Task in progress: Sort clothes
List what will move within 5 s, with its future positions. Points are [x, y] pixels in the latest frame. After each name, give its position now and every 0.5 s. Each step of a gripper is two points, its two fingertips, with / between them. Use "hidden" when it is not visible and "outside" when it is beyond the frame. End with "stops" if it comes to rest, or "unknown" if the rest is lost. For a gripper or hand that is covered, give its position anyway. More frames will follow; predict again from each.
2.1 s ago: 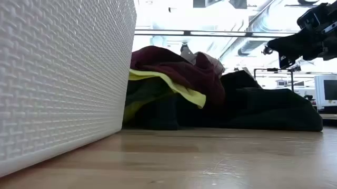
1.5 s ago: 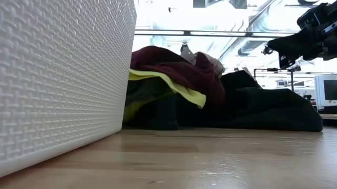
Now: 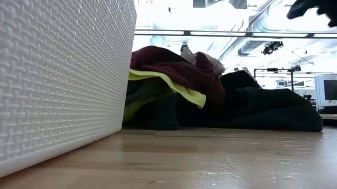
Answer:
beige garment with tag: [204, 64] [204, 64] [204, 64] [208, 70] [213, 79] hidden hidden hidden hidden hidden hidden
black robot gripper: [287, 16]/[290, 18] [272, 20]/[275, 22] [241, 26]/[245, 29] [205, 49]/[208, 52] [198, 75]/[203, 77] outside outside outside outside [147, 10]/[150, 13] [164, 12]/[166, 14]

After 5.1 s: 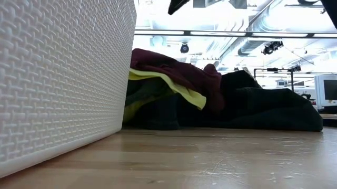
white woven basket: [61, 75] [61, 75] [62, 76] [62, 76] [66, 78] stops
maroon garment: [182, 75] [182, 75] [203, 86] [223, 97] [236, 102] [235, 109] [232, 116] [229, 117] stops
yellow shirt: [162, 89] [162, 89] [167, 93] [172, 96] [179, 82] [187, 82] [189, 79] [170, 59] [176, 97] [176, 97] [177, 94]
dark green garment: [150, 100] [150, 100] [151, 99] [152, 99] [153, 96] [154, 96] [154, 95] [153, 91] [154, 97] stops
black garment: [254, 105] [254, 105] [261, 105] [267, 105] [272, 106] [272, 106] [270, 105] [263, 105] stops
black robot gripper: [168, 13]/[171, 15] [201, 45]/[204, 49] [202, 66]/[207, 69] [203, 88]/[211, 89] [203, 41]/[207, 45] [201, 63]/[207, 66] [189, 80]/[197, 82] [150, 24]/[154, 26] [157, 74]/[162, 76] [187, 62]/[193, 63] [209, 97]/[221, 99]

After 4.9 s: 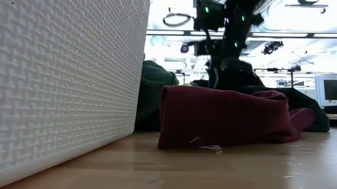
maroon garment: [229, 117] [229, 117] [229, 117] [232, 120] [238, 126] [244, 132] [247, 136] stops
yellow shirt: [176, 97] [179, 82] [182, 68] [194, 60] [218, 63] [242, 66] [257, 68] [260, 68] [262, 68] [262, 71] [262, 76]
dark green garment: [154, 97] [153, 87] [152, 77] [152, 74] [155, 82] [157, 90] [158, 94] stops
black garment: [263, 105] [264, 105] [264, 105] [266, 103] [270, 101] [274, 98] [274, 94] [269, 90] [263, 86] stops
gray rolled socks: hidden hidden hidden [182, 51] [203, 74] [223, 96] [236, 110] [236, 111] stops
black robot gripper: [212, 104]/[224, 105] [198, 71]/[208, 73] [185, 38]/[192, 42] [185, 25]/[192, 29] [207, 43]/[215, 46] [229, 60]/[239, 62] [242, 71]/[253, 72] outside outside outside [237, 89]/[259, 84]

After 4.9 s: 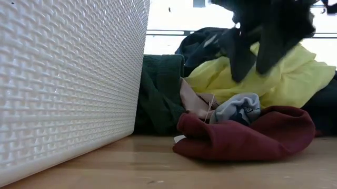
yellow shirt: [262, 75] [263, 81] [262, 69] [263, 80] [263, 80] [263, 80] [263, 80] [263, 80] [263, 81] [265, 83] [267, 84]
gray rolled socks: [236, 112] [235, 119] [222, 67] [199, 6] hidden hidden hidden hidden hidden hidden hidden
pale pink garment: [196, 101] [198, 104] [204, 101] [200, 107] [200, 107] [200, 107] [200, 107] [200, 107] [200, 107] [200, 107] hidden
black robot gripper: [237, 82]/[262, 75] [236, 120]/[250, 122] [213, 59]/[229, 64] outside outside outside outside outside [224, 45]/[231, 53] [191, 96]/[196, 99] [197, 100]/[203, 102]

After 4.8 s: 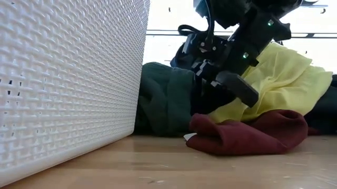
maroon garment: [249, 134] [246, 134] [244, 134] [244, 134] [244, 134] [244, 134] [258, 136] [262, 137] stops
yellow shirt: [267, 85] [266, 83] [265, 81] [266, 82] [267, 81] [268, 81] [261, 52] [243, 57] [233, 47] [229, 52] [228, 59]
dark green garment: [162, 100] [162, 99] [162, 99] [162, 99] [162, 99] [162, 99] [168, 68] [173, 88] [174, 97] stops
black garment: [263, 88] [267, 90] [270, 91] [270, 91] [270, 91] [270, 91] [273, 95] [277, 101] stops
pale pink garment: hidden hidden [202, 104] [203, 106] [202, 107] [206, 109] [215, 35] [179, 8] hidden hidden hidden
black robot gripper: [192, 121]/[199, 123] [204, 70]/[209, 72] [212, 37]/[215, 39] [203, 75]/[208, 78] [194, 89]/[198, 93] [191, 97]/[196, 99] [197, 29]/[204, 28] outside outside outside outside

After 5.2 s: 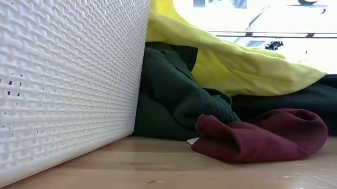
maroon garment: [261, 138] [261, 138] [243, 134] [230, 132] [230, 132] [228, 132] [229, 136] [258, 144] hidden hidden hidden
yellow shirt: [227, 59] [227, 63] [234, 71] [234, 67] [232, 67] [233, 71] stops
dark green garment: [174, 97] [174, 98] [178, 100] [180, 101] stops
black robot gripper: outside [192, 57]/[195, 61] [198, 77]/[204, 80] [206, 58]/[211, 59] [211, 37]/[214, 39] [235, 70]/[240, 72] [263, 126]/[276, 131] [298, 135]/[308, 138] outside outside outside

